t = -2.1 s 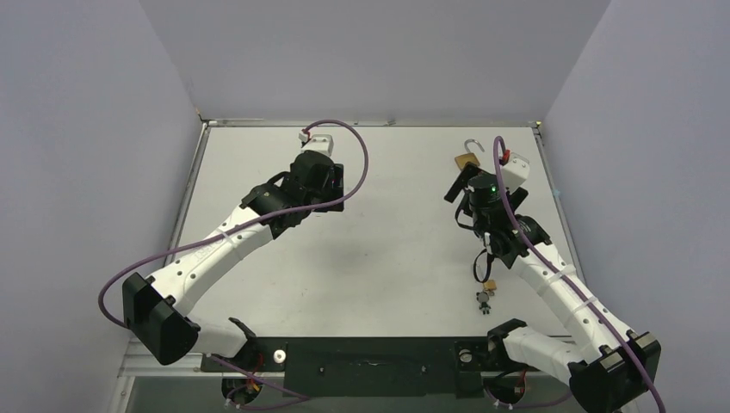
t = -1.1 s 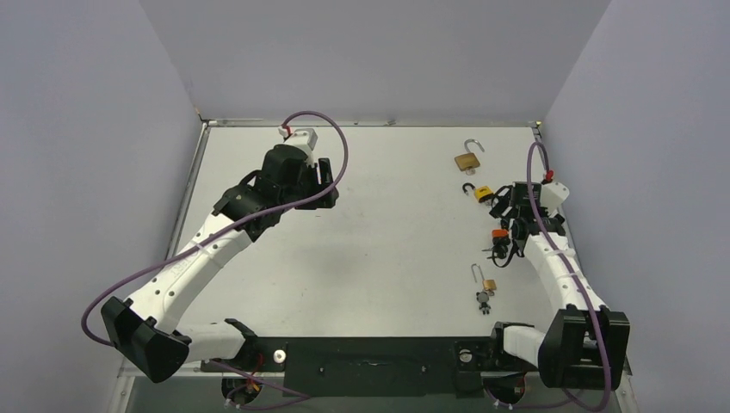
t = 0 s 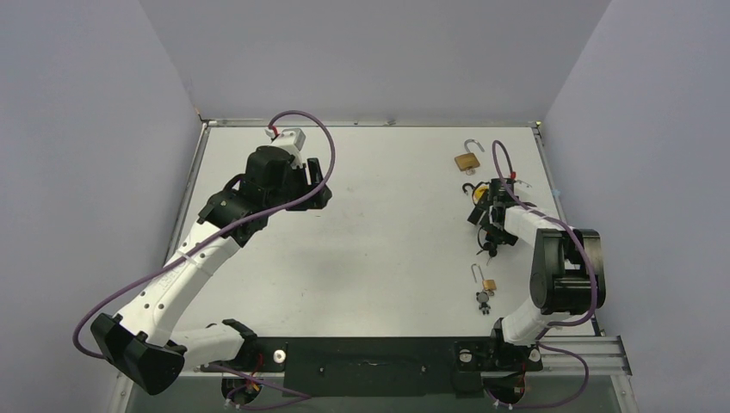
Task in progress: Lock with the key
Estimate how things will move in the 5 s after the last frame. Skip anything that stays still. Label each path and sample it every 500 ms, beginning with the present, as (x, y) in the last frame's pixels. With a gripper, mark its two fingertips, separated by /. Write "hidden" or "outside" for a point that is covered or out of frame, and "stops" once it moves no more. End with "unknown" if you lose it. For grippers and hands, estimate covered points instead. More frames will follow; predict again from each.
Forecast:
orange padlock: hidden hidden hidden hidden (397, 191) (378, 188) (375, 192) (375, 194) (373, 184) (366, 150) (360, 113)
black-headed keys on ring: (489, 250) (485, 249) (480, 245) (451, 226) (404, 219) (392, 224) (391, 229) (392, 230) (392, 221) (385, 187) (376, 149)
robot's left gripper: (310, 193)/(329, 193) (309, 193)/(328, 193) (311, 195)/(329, 193) (339, 179)/(354, 179) (361, 151)/(367, 162) (364, 167)/(361, 179) (361, 175)/(359, 185) (364, 181)/(364, 182) (367, 173)/(367, 173) (352, 129)/(352, 129) (337, 94)/(337, 94)
robot's right gripper: (479, 223)/(502, 238) (483, 228)/(501, 239) (489, 232)/(499, 238) (445, 205)/(457, 210) (396, 191)/(402, 194) (377, 196)/(379, 197) (375, 199)/(378, 198) (375, 203)/(379, 201) (375, 197)/(389, 191) (397, 161)/(416, 147) (373, 129)/(389, 112)

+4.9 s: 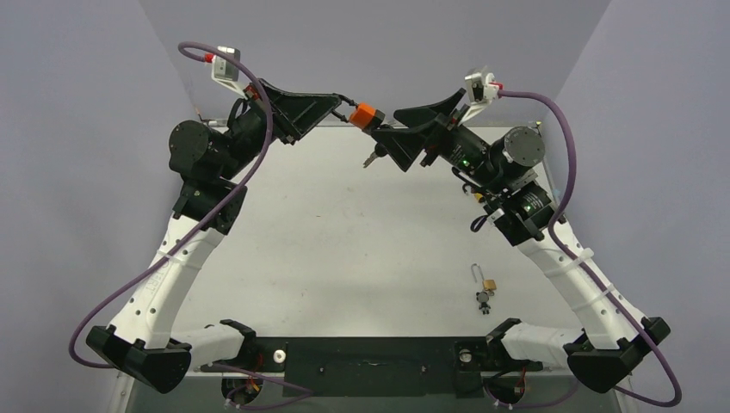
orange padlock: (360, 114) (358, 108) (359, 107) (365, 113) (372, 135) (379, 172) (379, 187) (377, 192) (378, 194) stops
black-headed keys on ring: (376, 149) hidden (400, 154) (399, 158) (403, 175) (411, 204) (411, 214) (409, 218) (409, 218) stops
robot's left gripper: (338, 96)/(338, 96) (336, 90)/(336, 90) (337, 89)/(337, 89) (341, 89)/(341, 89) (347, 125)/(349, 127) (352, 169)/(354, 178) (352, 180)/(353, 191) (355, 179)/(356, 188) (360, 187)/(360, 187) (367, 190)/(367, 190) (372, 191)/(372, 191)
robot's right gripper: (376, 130)/(393, 114) (365, 124)/(375, 111) (363, 121)/(369, 113) (361, 118)/(364, 115) (379, 138)/(381, 134) (383, 187)/(384, 183) (382, 195)/(383, 191) (380, 200)/(381, 196) stops

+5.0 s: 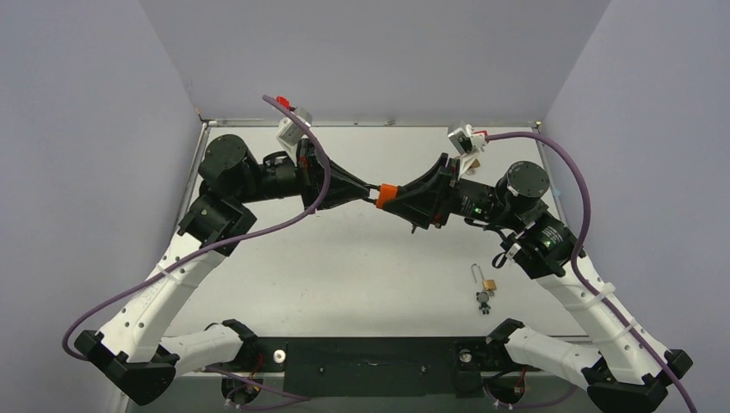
orange padlock: (383, 195) (381, 195) (378, 194) (376, 193) (375, 191) (374, 186) (372, 184) (369, 181) (361, 180) (350, 190) (342, 220)
black-headed keys on ring: (414, 221) (409, 221) (404, 219) (398, 217) (397, 214) (401, 209) (400, 206) (400, 206) (398, 201) (389, 201) (373, 216)
robot's left gripper: (371, 191)/(371, 191) (372, 189)/(372, 189) (375, 182)/(375, 182) (369, 183)/(369, 183) (362, 177)/(362, 177) (365, 174)/(365, 174) (361, 170)/(361, 170) (360, 171)/(360, 171) (341, 148)/(341, 148) (342, 191)/(342, 191) (337, 212)/(337, 212)
robot's right gripper: (382, 203)/(383, 198) (377, 203)/(379, 199) (374, 196)/(375, 191) (379, 188)/(387, 171) (397, 194)/(404, 182) (391, 198)/(393, 191) (391, 197)/(391, 197) (396, 196)/(397, 196) (410, 197)/(410, 197) (386, 192)/(387, 192) (370, 211)/(370, 211)

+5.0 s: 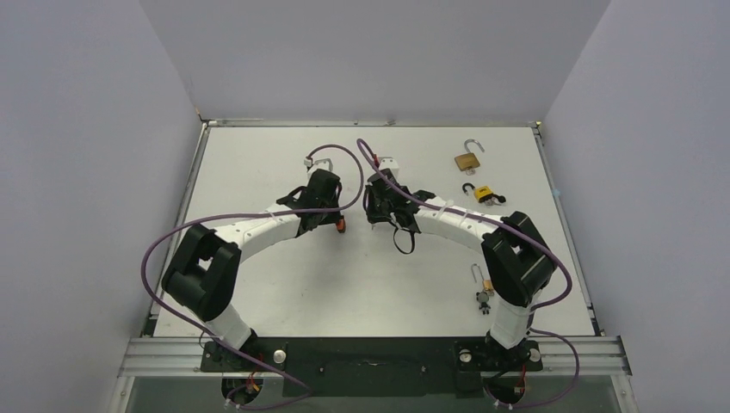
small long-shackle brass padlock: (485, 280) (485, 280) (485, 280) (485, 280) (485, 280) (485, 280) (484, 279) (480, 276) (473, 272) (463, 266) (438, 242)
key with figurine keychain: (484, 301) (484, 301) (484, 301) (484, 301) (484, 301) (484, 301) (484, 301) (484, 301) (483, 300) (480, 293) (448, 251)
robot's left gripper: (337, 213)/(337, 213) (337, 211)/(344, 210) (337, 200)/(350, 198) (342, 205)/(355, 204) (339, 207)/(352, 207) (331, 204)/(343, 202) (330, 202)/(342, 200) (330, 202)/(341, 199) (332, 204)/(342, 201) (340, 208)/(351, 206) (374, 217)/(382, 221)
robot's right gripper: (369, 212)/(369, 212) (356, 211)/(359, 211) (362, 212)/(375, 214) (424, 215)/(447, 226) (476, 248)/(493, 271) (490, 264)/(499, 286) (491, 276)/(496, 292) (489, 276)/(492, 283) (485, 273)/(488, 278) (474, 265)/(478, 269) (447, 232)/(452, 235)

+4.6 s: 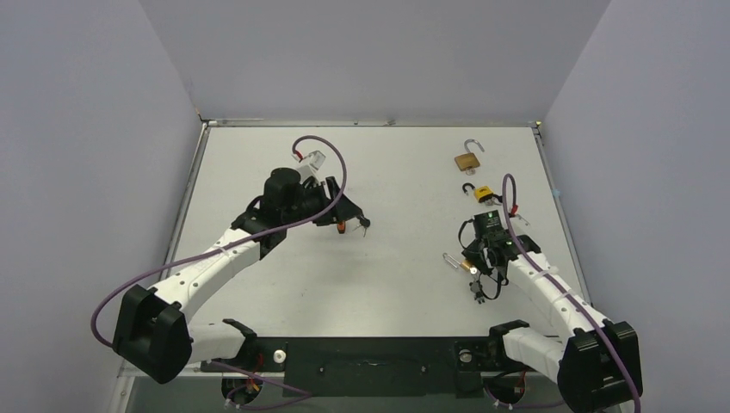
small long-shackle brass padlock: (460, 264) (433, 237) (418, 225) (413, 224) (413, 225) (406, 220) (393, 198) (384, 191) stops
key with figurine keychain: (478, 290) (443, 246) (436, 243) (432, 244) (431, 244) (425, 234) (415, 213) (399, 209) (395, 206) (399, 206) (401, 210)
robot's left gripper: (351, 212)/(361, 211) (379, 215)/(386, 221) (391, 209)/(395, 218) (395, 219)/(399, 228) (400, 226)/(400, 226) (398, 221)/(398, 221) (383, 192)/(383, 192) (367, 189)/(367, 189) stops
robot's right gripper: (468, 257)/(472, 261) (440, 225)/(445, 228) (424, 214)/(429, 217) (421, 214)/(425, 217) (419, 215)/(423, 217) (418, 199)/(446, 210) (408, 180)/(432, 171) (388, 198)/(395, 171) (387, 205)/(389, 180) (388, 200)/(388, 184) (387, 200)/(387, 191)

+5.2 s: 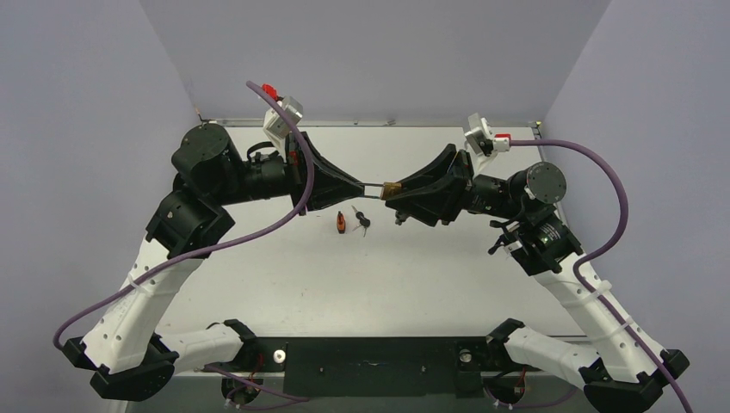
small long-shackle brass padlock: (382, 191) (383, 193) (380, 195) (374, 198) (375, 194) (375, 186) (375, 180) (375, 173) (375, 175) (380, 177) (381, 181)
robot's left gripper: (364, 187)/(364, 187) (365, 189)/(365, 189) (364, 191)/(364, 191) (366, 190)/(366, 190) (368, 187)/(368, 187) (373, 181)/(373, 181) (380, 175)/(380, 175) (384, 164)/(384, 164) (373, 168)/(377, 177) (360, 171)/(363, 179) (360, 172)/(361, 181)
robot's right gripper: (387, 199)/(387, 192) (387, 197)/(387, 195) (384, 201)/(383, 199) (375, 207)/(375, 205) (374, 199)/(374, 197) (372, 193)/(372, 190) (372, 187)/(372, 185) (373, 178)/(373, 175) (374, 185)/(374, 183) (387, 185)/(387, 183) (383, 191)/(383, 189)

